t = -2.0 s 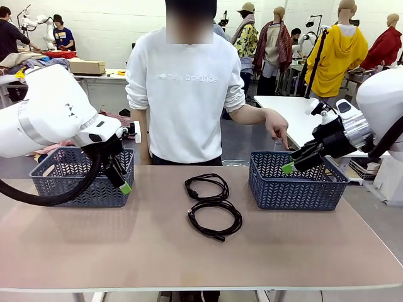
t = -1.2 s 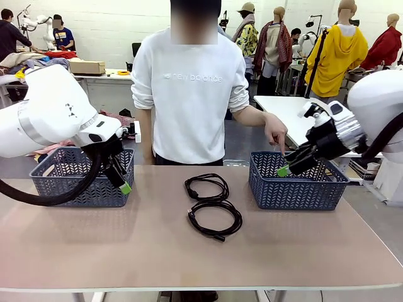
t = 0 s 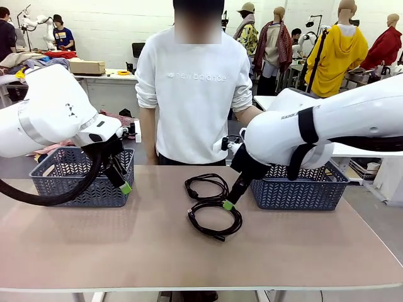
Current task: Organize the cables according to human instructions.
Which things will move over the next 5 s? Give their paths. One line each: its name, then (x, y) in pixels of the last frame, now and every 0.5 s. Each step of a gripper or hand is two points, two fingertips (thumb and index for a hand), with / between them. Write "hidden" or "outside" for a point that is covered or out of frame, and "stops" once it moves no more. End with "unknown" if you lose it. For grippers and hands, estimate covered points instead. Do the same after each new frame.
robot's right gripper: (238, 194)/(227, 208) (228, 199)/(217, 214) (229, 199)/(217, 214) (225, 202)/(214, 217) (215, 208)/(204, 223) (209, 216)/(198, 232) (209, 220)/(198, 237) (206, 221)/(196, 238) (207, 223)/(198, 240) (203, 227)/(197, 239) (199, 231)/(198, 234)

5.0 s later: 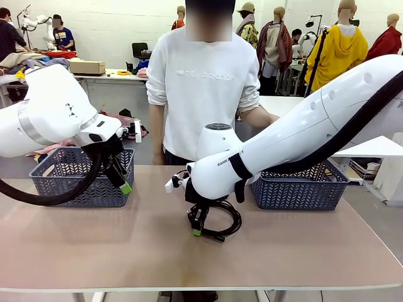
coiled black USB cable: (214, 219) (205, 217) (214, 200) (237, 170) (272, 154) (289, 150) (291, 153) (290, 161) (290, 186) stops
hand on the right: (274, 143)/(283, 154) (266, 132)/(276, 144) (246, 154)/(249, 163) outside outside outside outside outside outside outside outside
robot's right gripper: (199, 231)/(198, 234) (198, 233)/(197, 235) (208, 212)/(207, 214) (240, 185)/(241, 188) (279, 168)/(280, 170) (293, 164)/(294, 166) (294, 167)/(294, 169) (292, 168)/(293, 172) (290, 159)/(294, 170) (288, 156)/(293, 171) (287, 157)/(292, 171)

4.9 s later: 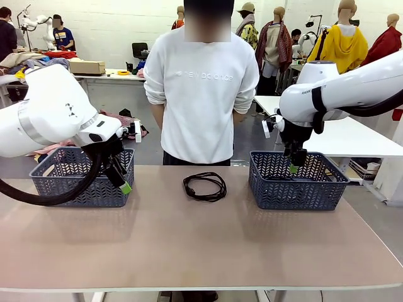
hand on the left: outside outside outside (162, 162)/(159, 168) (162, 164)/(158, 172) (154, 155)/(148, 162) (130, 130)/(122, 136) (104, 137)/(94, 148) (105, 142)/(96, 155) (105, 143)/(96, 157) (104, 144)/(96, 159)
robot's left gripper: (128, 191)/(125, 174) (128, 191)/(125, 174) (128, 191)/(125, 174) (128, 191)/(125, 174) (128, 191)/(125, 174) (128, 191)/(125, 174) (128, 191)/(125, 174) (128, 191)/(125, 174) (128, 191)/(125, 174) (129, 191)/(127, 174) (151, 187)/(158, 170)
robot's right gripper: (287, 157)/(292, 171) (287, 157)/(292, 171) (278, 150)/(275, 164) (264, 155)/(256, 169) (261, 169)/(251, 183) stops

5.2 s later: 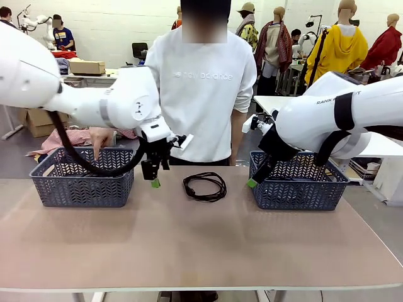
hand on the left: (104, 145)/(96, 160) (105, 144)/(98, 158) (107, 143)/(100, 155) (109, 142)/(102, 155) (109, 142)/(103, 155) (111, 142)/(104, 156) (111, 142)/(105, 156) (112, 142)/(105, 155) stops
robot's left gripper: (158, 186)/(169, 170) (167, 185)/(181, 171) (168, 185)/(182, 171) (168, 185)/(183, 172) (173, 183)/(190, 173) (182, 186)/(200, 177) (181, 186)/(200, 178) (179, 185)/(198, 177) (176, 189)/(196, 183) (177, 189)/(197, 184) (180, 190)/(196, 185)

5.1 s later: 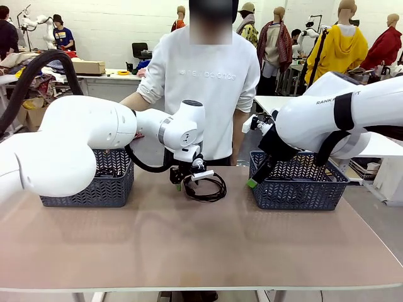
coiled black cable: (205, 187) (205, 187) (205, 181) (198, 159) (181, 139) (147, 132) (121, 144) (110, 151) (108, 160) (106, 170) (106, 174)
hand on the left: (113, 140)/(107, 153) (113, 140)/(107, 152) (113, 138)/(107, 150) (142, 145)/(139, 153) (162, 149)/(160, 155) outside outside outside outside outside outside
robot's left gripper: (181, 190)/(195, 186) (186, 189)/(190, 188) (187, 188)/(189, 188) (186, 176)/(188, 175) (167, 153)/(168, 151) (130, 143)/(132, 142) (104, 158)/(105, 156) (95, 163)/(96, 161) (93, 166)/(94, 164) (93, 168)/(97, 159) (95, 169)/(101, 153)

